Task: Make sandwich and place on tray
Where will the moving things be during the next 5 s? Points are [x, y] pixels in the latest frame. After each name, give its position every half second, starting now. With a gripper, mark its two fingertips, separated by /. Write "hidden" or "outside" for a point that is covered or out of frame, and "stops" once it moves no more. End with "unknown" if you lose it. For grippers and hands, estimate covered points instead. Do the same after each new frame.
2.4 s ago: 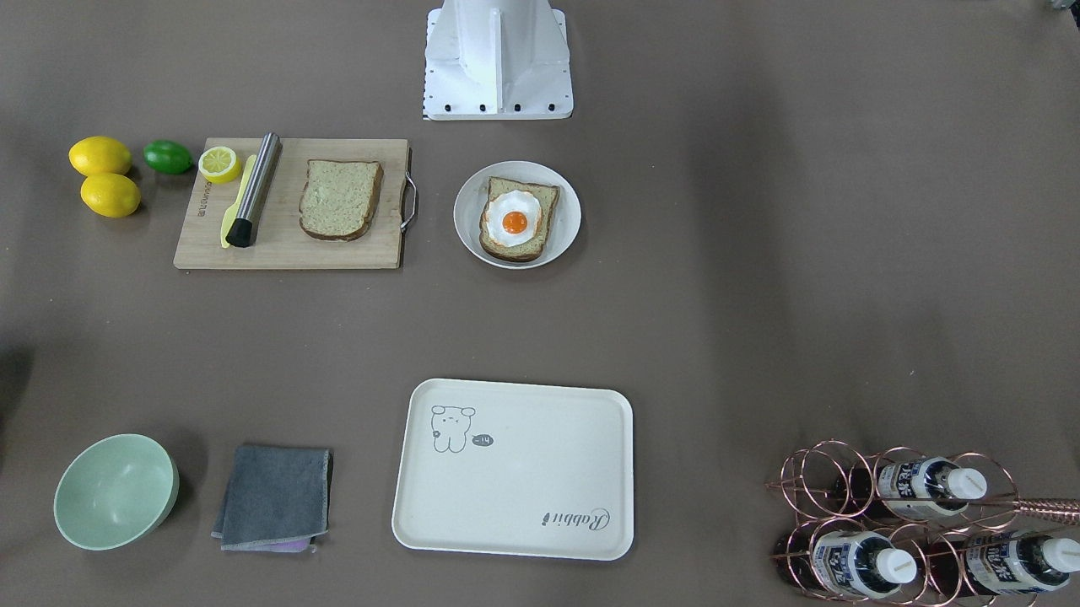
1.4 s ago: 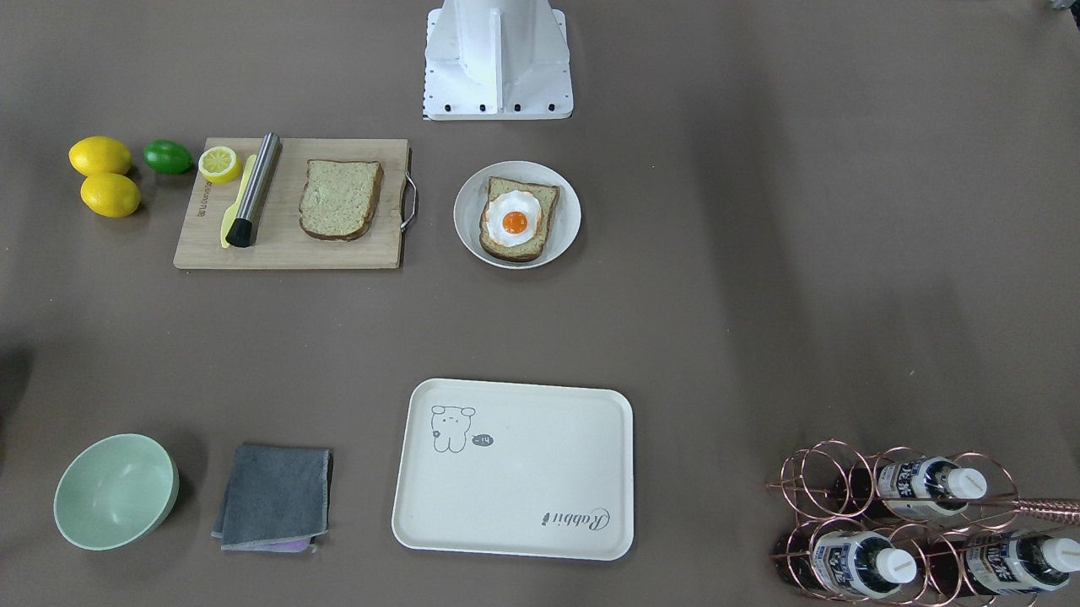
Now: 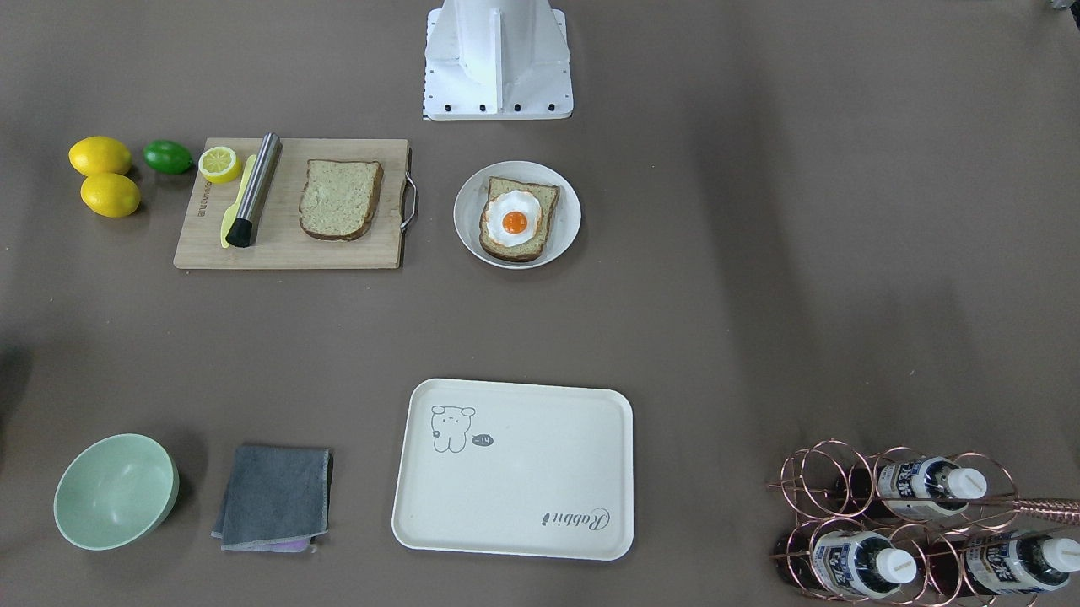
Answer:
robot's left gripper: outside outside outside outside outside outside/[1076, 145] outside outside/[1068, 151] outside/[1052, 145] outside/[1038, 154] [1074, 176]/[1025, 168]
robot's right gripper: outside outside outside outside outside outside outside [14, 236]/outside [112, 234]/[55, 243] [209, 208]/[155, 212] [293, 193]/[243, 194]

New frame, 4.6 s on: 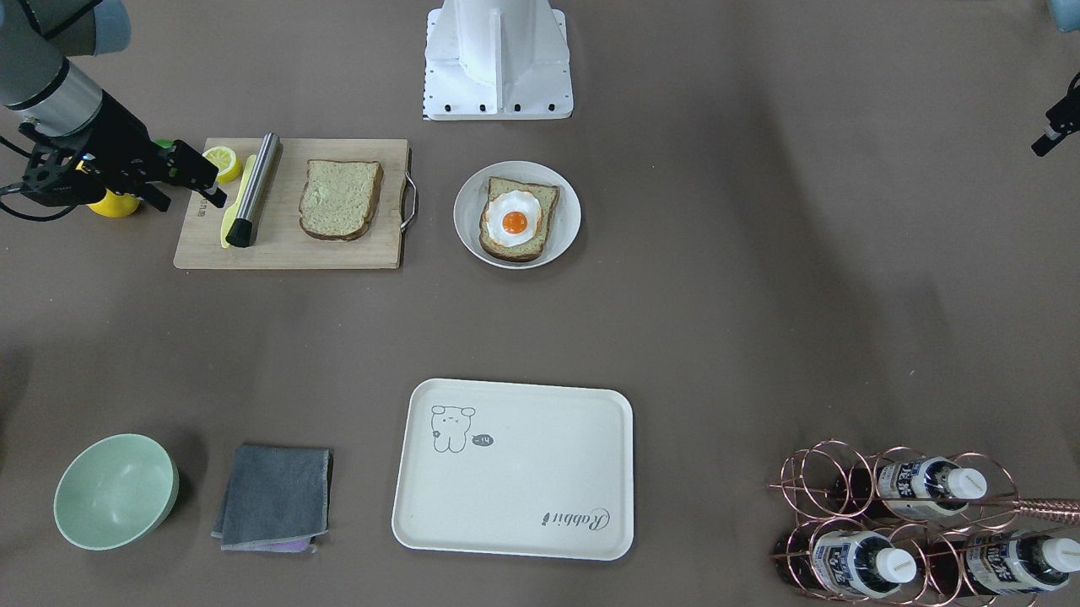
plain bread slice: [341, 199] [341, 199] [341, 199] [341, 199] [342, 199] [345, 199] [359, 202] [391, 201] [460, 193] [508, 193] [519, 200]
robot's right gripper: [221, 205]/[168, 209] [299, 192]/[249, 193] [321, 191]/[275, 190] [331, 196]/[289, 195] [333, 199]/[295, 198] [324, 200]/[312, 200] [320, 200]/[317, 200] [362, 195]/[360, 195] [442, 182]/[440, 183] [484, 185]/[482, 186] [494, 196]/[492, 196]

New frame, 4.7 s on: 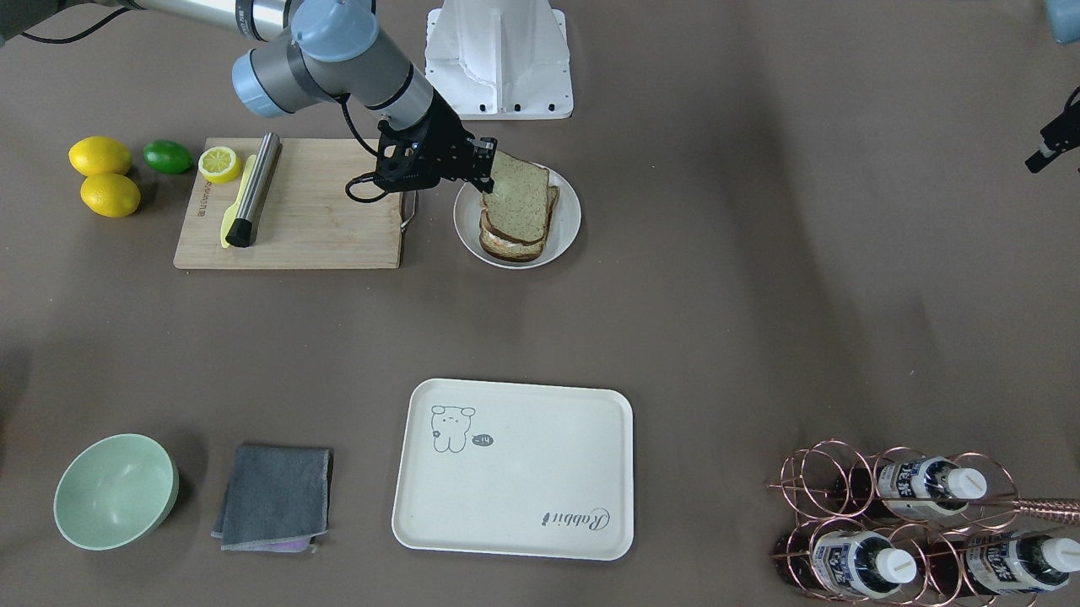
robot's left gripper: [1078, 177]/[1030, 170] outside/[1031, 170] outside/[1032, 170] outside/[1032, 170] outside/[1033, 170] outside/[1033, 172] [1036, 187]/[990, 182] [915, 209]/[864, 201] [757, 208]/[708, 208] [654, 191]/[604, 190] [609, 198]/[560, 196]
robot's right gripper: [491, 190]/[489, 191] [495, 201]/[493, 201] [496, 204]/[494, 204] [492, 204]/[490, 204] [494, 205]/[483, 205] [498, 204]/[477, 204] [489, 204]/[446, 203] [441, 222]/[394, 220] [368, 238]/[320, 239] [303, 246]/[253, 251] [241, 244]/[191, 251]

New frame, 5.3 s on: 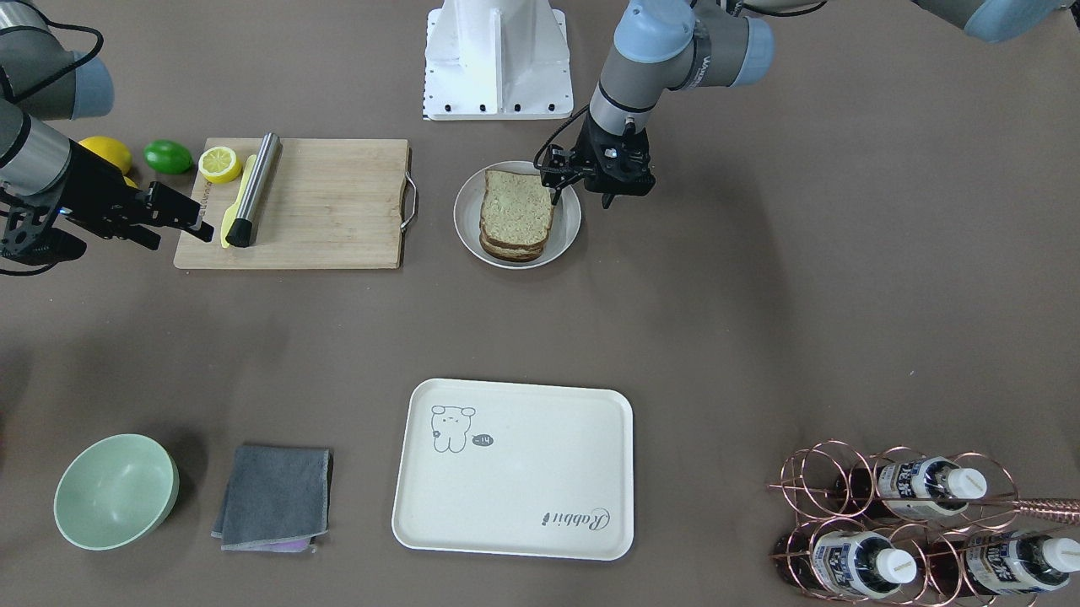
plain bread slice: [518, 209] [518, 209] [518, 209] [518, 209] [518, 209] [516, 215] [513, 228] [514, 274] [515, 334] [515, 392] [515, 451]
bread slice with fried egg: [518, 219] [518, 219] [518, 219] [518, 219] [518, 219] [517, 225] [514, 238] [515, 283] [516, 341] [516, 397] [516, 453]
round white plate: [516, 214] [516, 214] [516, 214] [516, 214] [516, 214] [517, 219] [514, 231] [515, 277] [517, 337] [518, 395] [519, 453]
robot's left gripper: [603, 209]/[556, 205] [605, 223]/[562, 219] [598, 226]/[564, 222] [592, 224]/[565, 221] [583, 222]/[571, 221] [574, 219]/[573, 218] [576, 229]/[574, 229] [583, 266]/[581, 266] [581, 362]/[580, 362] [580, 429]/[579, 429] [589, 451]/[588, 451]
robot's right gripper: [210, 237]/[160, 245] [196, 229]/[146, 236] [190, 227]/[140, 235] [189, 226]/[139, 233] [186, 225]/[137, 232] [183, 220]/[134, 228] [176, 212]/[128, 220] stops

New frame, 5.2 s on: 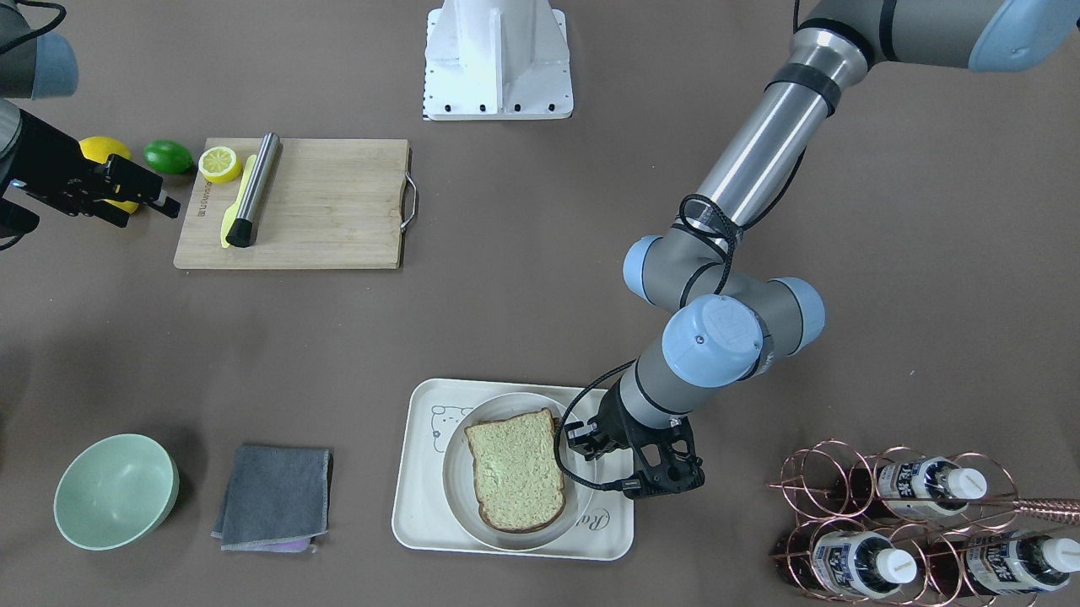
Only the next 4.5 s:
robot's left gripper: [591, 454]/[589, 455] [596, 460]/[582, 461] [627, 437]/[568, 441] [719, 376]/[656, 372] [905, 311]/[833, 295] outside/[1015, 232] outside outside outside outside
robot's right gripper: [178, 213]/[129, 222] [178, 215]/[129, 224] [170, 216]/[121, 225] [137, 227]/[86, 236] [48, 246]/outside outside outside outside stops

